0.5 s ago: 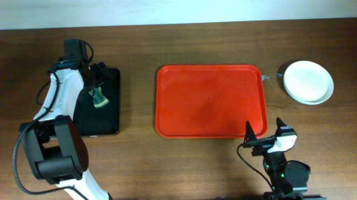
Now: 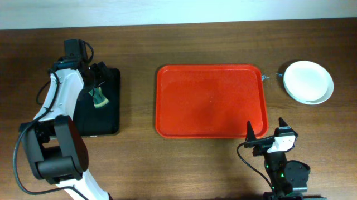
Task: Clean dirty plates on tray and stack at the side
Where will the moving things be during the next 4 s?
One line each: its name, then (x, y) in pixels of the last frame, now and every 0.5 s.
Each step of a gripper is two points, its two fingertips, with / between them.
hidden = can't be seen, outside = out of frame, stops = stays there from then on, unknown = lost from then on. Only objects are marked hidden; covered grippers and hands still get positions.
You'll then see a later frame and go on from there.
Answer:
robot's left gripper: (87, 91)/(108, 76) (87, 91)/(108, 76) (80, 70)/(107, 59) (84, 114)/(116, 113) (85, 128)/(116, 125) stops

